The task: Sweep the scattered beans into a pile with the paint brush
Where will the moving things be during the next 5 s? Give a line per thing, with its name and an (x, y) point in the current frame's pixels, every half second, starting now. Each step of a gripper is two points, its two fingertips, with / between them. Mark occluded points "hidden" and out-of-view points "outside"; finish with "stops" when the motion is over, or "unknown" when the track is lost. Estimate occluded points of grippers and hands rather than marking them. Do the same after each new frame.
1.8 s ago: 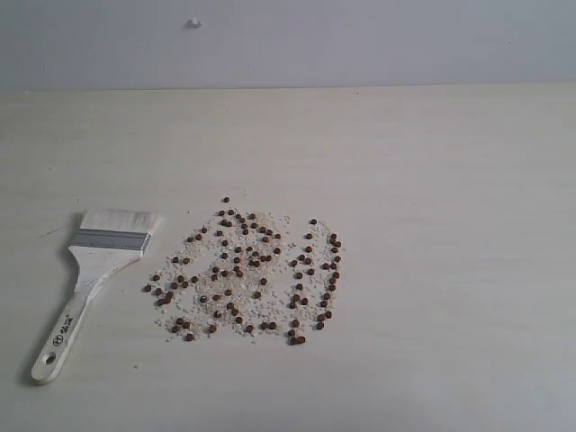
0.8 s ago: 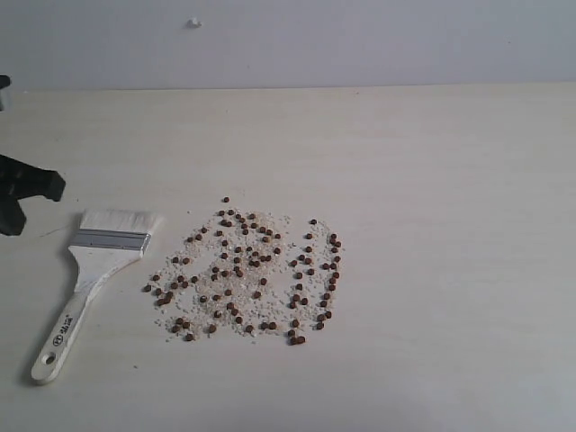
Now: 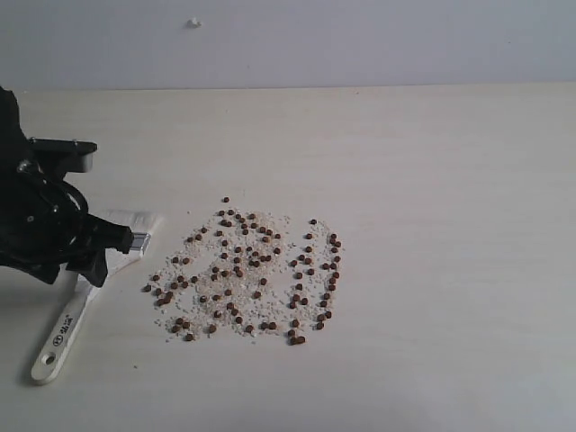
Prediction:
white paint brush: (94, 277) (94, 277) (95, 276) (95, 274) (93, 251) (87, 227) (82, 206) (85, 174) (104, 164) (116, 158) (117, 153)
robot's left gripper: (59, 277)/(107, 280) (69, 297)/(115, 300) (79, 296)/(107, 298) (80, 293)/(107, 295) (73, 268)/(100, 271) (72, 241)/(99, 246) (68, 217)/(94, 223) (71, 168)/(98, 174) (91, 175)/(116, 181) (119, 172)/(141, 178) (116, 157)/(139, 164)
robot's right gripper: outside outside outside outside outside outside outside outside (348, 54)/(355, 38) (205, 219)/(198, 162) (179, 212)/(174, 159)

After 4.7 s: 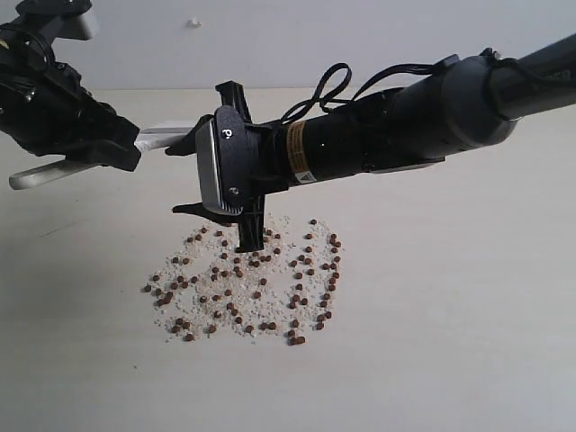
white paint brush: (117, 151) (117, 154) (117, 156) (119, 150) (121, 141) (179, 116) (236, 90) (293, 65) (283, 69) (239, 84) (209, 92)
robot's left gripper: (120, 161)/(143, 167) (113, 156)/(136, 163) (115, 162)/(138, 168) (124, 162)/(146, 169) (107, 109)/(169, 130) outside outside outside (114, 10)/(160, 2) outside outside
robot's right gripper: (177, 207)/(171, 150) (186, 192)/(182, 137) (178, 169)/(177, 116) (172, 152)/(172, 136) (172, 153)/(173, 138) (187, 161)/(191, 151) (259, 101)/(262, 99) (295, 75)/(298, 73) (293, 75)/(296, 73) (237, 92)/(240, 91) (208, 99)/(211, 97)

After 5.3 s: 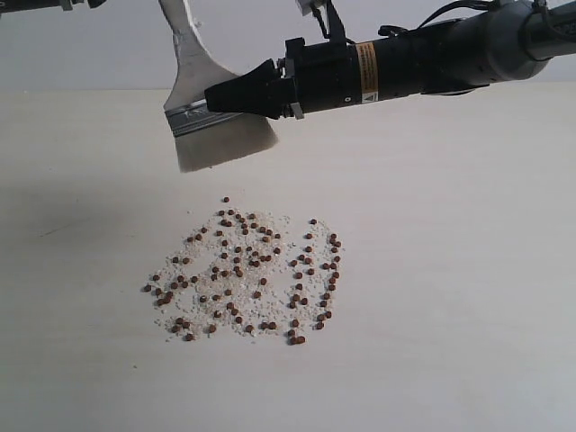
white paint brush: (207, 91) (205, 90) (202, 91) (217, 113) (224, 120) (227, 120) (231, 124) (231, 123) (233, 111) (300, 76) (342, 68)
robot's left gripper: outside outside outside outside (240, 21)/(242, 23) (240, 20)/(242, 23) (242, 27)/(245, 29) (239, 15)/(250, 22) outside outside outside
robot's right gripper: (207, 99)/(210, 98) (206, 99)/(210, 97) (204, 99)/(212, 96) (201, 104)/(214, 87) (199, 83)/(210, 70) (199, 73)/(208, 65) (201, 76)/(204, 73) (202, 72)/(205, 69) (202, 72)/(205, 69) (262, 26)/(268, 22) (346, 24)/(354, 21)

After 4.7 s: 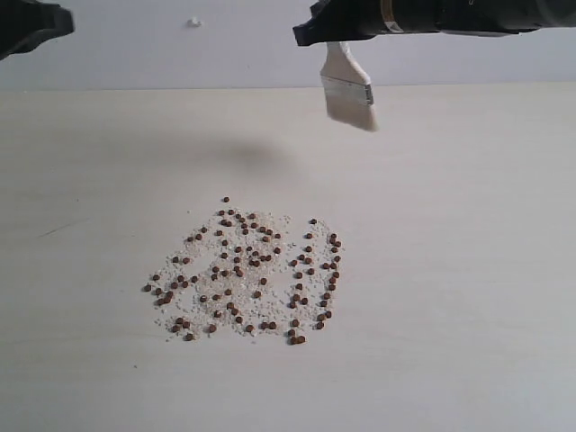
white paint brush: (342, 59) (342, 74) (355, 67) (367, 61) (399, 96) (383, 111) (353, 125) (356, 154) (367, 187) (354, 199) (312, 203)
robot's left gripper: (73, 15)/(73, 15) outside outside outside outside stops
robot's right gripper: (315, 11)/(322, 8) (318, 12)/(326, 10) (296, 16)/(304, 12) outside (342, 38)/(351, 29) (337, 68)/(346, 59) (292, 113)/(297, 101) (391, 45)/(401, 37) (364, 138)/(373, 133) (324, 160)/(333, 157) (284, 153)/(293, 152)

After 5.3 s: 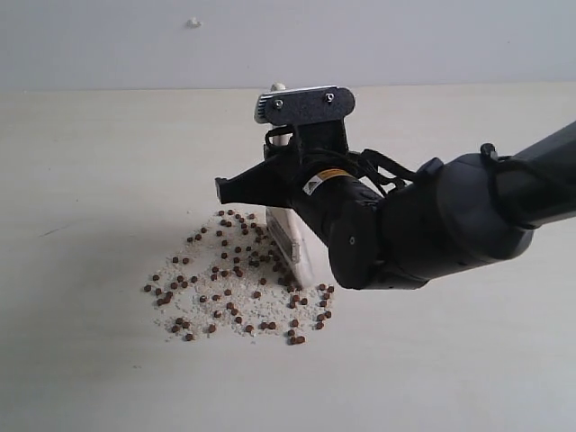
white paint brush: (286, 205) (300, 130) (238, 130) (213, 165) (219, 199) (209, 189) (193, 156) (198, 197) (191, 190) (170, 211) (162, 188)
brown beans and white grains: (240, 279) (240, 279) (240, 279) (240, 280) (240, 287) (240, 292) stops
robot's right gripper: (270, 151)/(279, 150) (272, 82)/(282, 76) (189, 107)/(193, 97) (174, 147)/(175, 137) (176, 205)/(176, 198) (183, 160)/(183, 152) (162, 143)/(163, 134) (167, 200)/(165, 191) (164, 196)/(162, 188) (129, 205)/(127, 196) (98, 156)/(97, 145)

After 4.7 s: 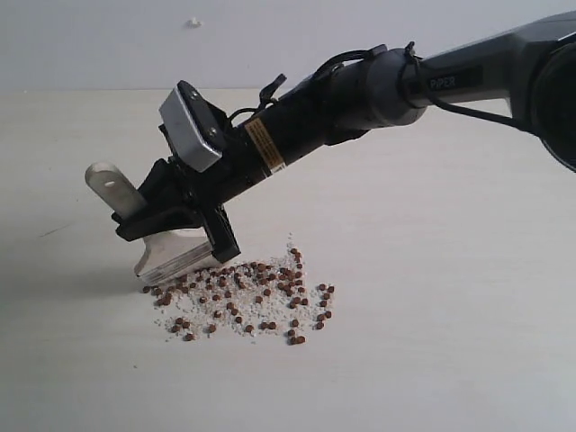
white paint brush: (162, 237) (162, 156) (144, 138) (83, 181) (97, 242) (129, 246) (162, 250) (183, 239) (156, 229) (165, 214) (212, 205)
brown beans and white grains: (240, 296) (240, 296) (240, 296) hidden (242, 296) (248, 296) (254, 296) (259, 296) (261, 295) (264, 295) (267, 295)
robot's right gripper: (121, 232)/(118, 222) (90, 94)/(94, 86) (138, 72)/(150, 71) (86, 162)/(100, 160) (65, 191)/(79, 188) (119, 205)/(131, 203) (145, 204)/(156, 202) (188, 188)/(199, 187) (148, 185)/(160, 183) (142, 161)/(153, 160) (204, 161)/(215, 160)

